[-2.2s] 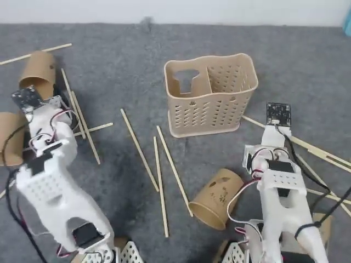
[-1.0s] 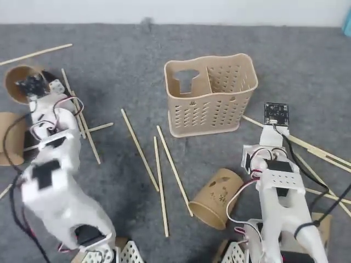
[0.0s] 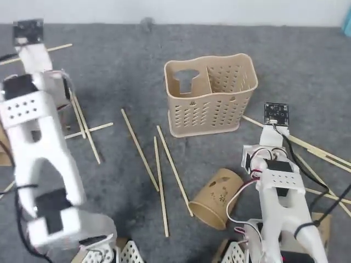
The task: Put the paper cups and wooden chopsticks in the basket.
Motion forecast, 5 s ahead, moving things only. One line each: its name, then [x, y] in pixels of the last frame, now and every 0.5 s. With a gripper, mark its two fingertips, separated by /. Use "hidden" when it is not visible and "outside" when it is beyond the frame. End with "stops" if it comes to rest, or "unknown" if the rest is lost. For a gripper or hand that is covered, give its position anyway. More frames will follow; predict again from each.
brown paper cup: [44, 110] [52, 145] [60, 161] [60, 163] [60, 164] [60, 164] [60, 164] [79, 137] [102, 104] [128, 77] [166, 74]
left gripper: [54, 103]/[59, 102] [62, 138]/[67, 137] [68, 154]/[74, 153] [66, 158]/[73, 156] [67, 158]/[73, 156] [69, 157]/[75, 156] [69, 158]/[75, 157] [89, 134]/[95, 134] [115, 104]/[121, 105] [142, 80]/[148, 82] [179, 78]/[185, 82]
right gripper: [266, 168]/[256, 167] [266, 168]/[256, 167] [266, 168]/[256, 167] [266, 168]/[256, 167] [266, 169]/[256, 168] [266, 169]/[256, 168] [266, 169]/[256, 168] [269, 170]/[259, 169] [272, 171]/[263, 169] [276, 172]/[266, 169] [278, 173]/[269, 169]

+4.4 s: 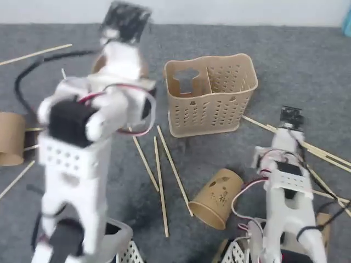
brown paper cup: [121, 78] [159, 75] [197, 72] [228, 71] [230, 78] stops
brown paper cup: [8, 139] [8, 139] [8, 139] [8, 139] [8, 139] [8, 139] [8, 139] [8, 139] [8, 139] [8, 138] [2, 132]
left gripper: [135, 80]/[141, 82] [171, 78]/[178, 82] [208, 77]/[215, 81] [233, 71]/[242, 76] [186, 56]/[205, 63] [50, 92]/[77, 90] [24, 145]/[43, 135] [8, 160]/[19, 148] [2, 161]/[13, 149] [3, 156]/[14, 148] [2, 140]/[9, 135]

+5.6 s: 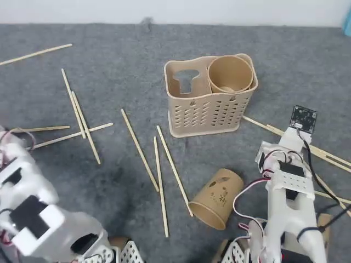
brown paper cup: hidden [21, 139] [44, 147] [69, 161] [72, 164] [72, 164] [70, 146] [127, 111] [183, 76] [218, 56] [219, 58]
left gripper: outside [27, 135]/[33, 131] [51, 142]/[57, 140] [77, 154]/[83, 154] [82, 156]/[98, 155] [82, 156]/[99, 153] [80, 139]/[86, 140] [138, 108]/[144, 110] [196, 77]/[202, 80] [231, 60]/[237, 63] [233, 62]/[239, 65]

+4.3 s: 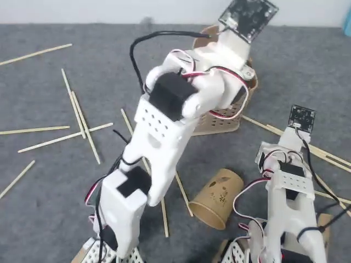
brown paper cup: [217, 55] [219, 57] [220, 59] [222, 61] [228, 71] [230, 75] stops
left gripper: [231, 59]/[237, 62] [232, 61]/[238, 64] [233, 63]/[239, 67] [235, 66]/[241, 70] [194, 35]/[216, 44] [109, 60]/[132, 63] [80, 118]/[98, 117] [92, 148]/[108, 146] [97, 150]/[110, 150] [97, 149]/[111, 147] [99, 148]/[114, 147]

